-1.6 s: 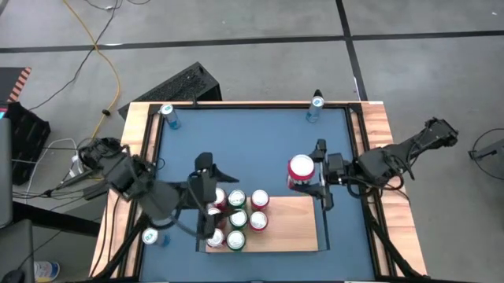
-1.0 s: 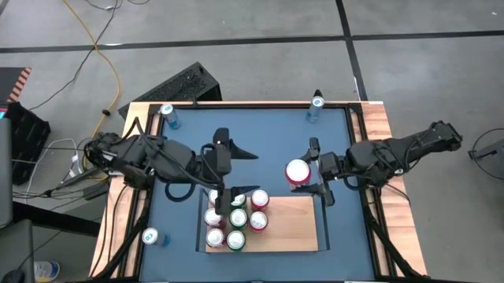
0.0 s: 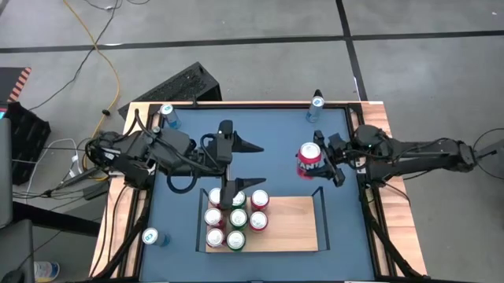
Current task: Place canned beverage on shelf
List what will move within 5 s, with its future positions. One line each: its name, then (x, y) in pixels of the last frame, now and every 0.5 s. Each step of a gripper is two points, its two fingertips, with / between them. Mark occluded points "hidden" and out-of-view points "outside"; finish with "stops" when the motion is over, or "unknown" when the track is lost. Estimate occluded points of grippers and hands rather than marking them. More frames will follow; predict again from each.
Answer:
red soda can: (309, 160) (308, 153) (308, 146) (303, 140) (294, 143) (287, 146) (286, 149) (287, 150) (290, 153) stops
robot's left gripper: (264, 149)/(266, 177) (266, 150)/(269, 176) (271, 148)/(276, 174) (280, 138)/(285, 160) (279, 136)/(284, 158) (278, 139)/(284, 160) (278, 139)/(283, 160) (274, 142)/(280, 162) (271, 143)/(276, 164) (277, 139)/(284, 158) (285, 136)/(291, 156)
robot's right gripper: (305, 171)/(298, 156) (302, 166)/(296, 152) (300, 148)/(301, 137) (296, 146)/(296, 135) (287, 150)/(287, 139) (280, 152)/(280, 143) (279, 154)/(281, 143) (279, 161)/(282, 147) (287, 162)/(291, 149) (296, 165)/(298, 156) (299, 162)/(297, 154)

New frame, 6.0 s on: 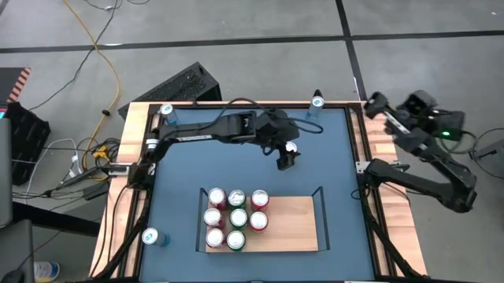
red soda can: (291, 155) (291, 155) (289, 155) (286, 155) (283, 155) (283, 155) (291, 171) (286, 201) (276, 233) (268, 237) (259, 241)
robot's left gripper: (295, 136)/(300, 153) (294, 136)/(298, 152) (292, 139)/(295, 154) (289, 141)/(292, 156) (284, 142)/(289, 155) (288, 144)/(296, 157) (290, 156)/(298, 171) (290, 194)/(294, 214) (276, 219)/(280, 240) (270, 226)/(278, 246) (260, 231)/(268, 249)
robot's right gripper: (391, 137)/(363, 113) (410, 152)/(383, 125) (405, 151)/(378, 126) (404, 152)/(378, 126) (392, 150)/(369, 127) (379, 150)/(359, 128) (350, 146)/(343, 129) (347, 145)/(342, 129) (342, 142)/(346, 133) stops

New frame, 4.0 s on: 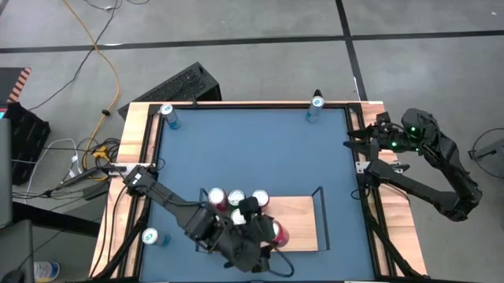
red soda can: (276, 233) (268, 237) (259, 241) (258, 239) (257, 238) (258, 239) stops
robot's left gripper: (276, 219)/(280, 240) (270, 226)/(278, 246) (260, 231)/(268, 249) (257, 228)/(265, 247) (259, 231)/(266, 249) (257, 230)/(264, 247) (257, 228)/(265, 246) (261, 225)/(270, 246) (257, 230)/(267, 251) (256, 220)/(267, 242) (227, 189)/(240, 210)
robot's right gripper: (342, 142)/(346, 133) (342, 142)/(346, 134) (342, 143)/(346, 134) (342, 143)/(346, 134) (342, 143)/(346, 134) (342, 145)/(346, 136) (342, 145)/(346, 136) (342, 146)/(347, 137) (343, 152)/(344, 141) (338, 145)/(341, 135) (321, 145)/(329, 133)

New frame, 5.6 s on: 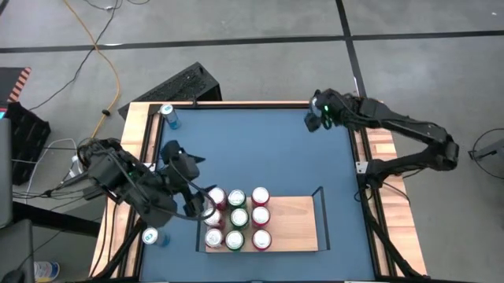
slim silver can: (315, 109) (315, 109) (315, 109) (315, 109) (315, 111) (311, 116) (303, 135) (296, 169) (289, 203) stops
robot's left gripper: (207, 161)/(217, 186) (193, 138)/(204, 162) (193, 126)/(207, 148) (193, 126)/(208, 147) (193, 126)/(208, 147) (193, 126)/(208, 147) (194, 127)/(208, 149) stops
robot's right gripper: (308, 115)/(327, 104) (308, 108)/(328, 103) (308, 103)/(326, 101) (304, 108)/(321, 105) (310, 107)/(320, 105) (309, 111)/(316, 107) (310, 138)/(312, 129) (306, 184)/(302, 175) (294, 206)/(285, 199) (297, 209)/(287, 205) (292, 208)/(282, 204)

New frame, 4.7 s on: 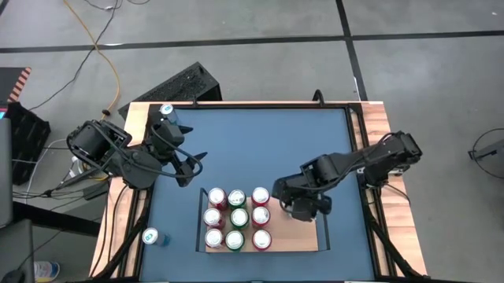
robot's left gripper: (195, 130)/(208, 153) (195, 128)/(208, 151) (194, 126)/(207, 149) (194, 126)/(207, 149) (194, 126)/(207, 149) (194, 126)/(207, 149) (194, 126)/(207, 149) (194, 126)/(207, 149) (194, 125)/(209, 145) (191, 96)/(210, 110) (166, 74)/(186, 83)
robot's right gripper: (298, 212)/(288, 208) (291, 205)/(281, 202) (291, 198)/(281, 196) (291, 201)/(281, 198) (292, 200)/(279, 197) (291, 200)/(278, 196) (291, 201)/(277, 196) (292, 201)/(277, 195) (296, 197)/(281, 190) (295, 184)/(284, 170) (294, 178)/(284, 164)

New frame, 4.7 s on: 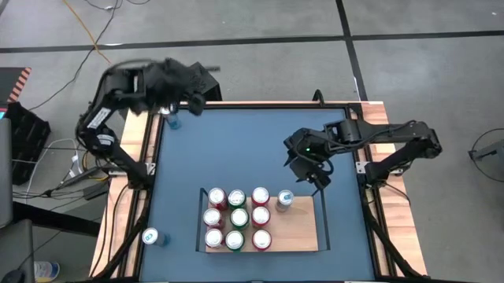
robot's left gripper: (182, 79)/(201, 92) (160, 82)/(178, 90) (162, 97)/(179, 104) (160, 103)/(178, 108) (159, 103)/(176, 108) (160, 108)/(177, 114) (162, 109)/(177, 115) (164, 106)/(179, 112) (164, 103)/(179, 110) (162, 103)/(178, 112) (162, 107)/(177, 116)
robot's right gripper: (295, 181)/(285, 167) (291, 173)/(283, 158) (287, 166)/(281, 150) stops

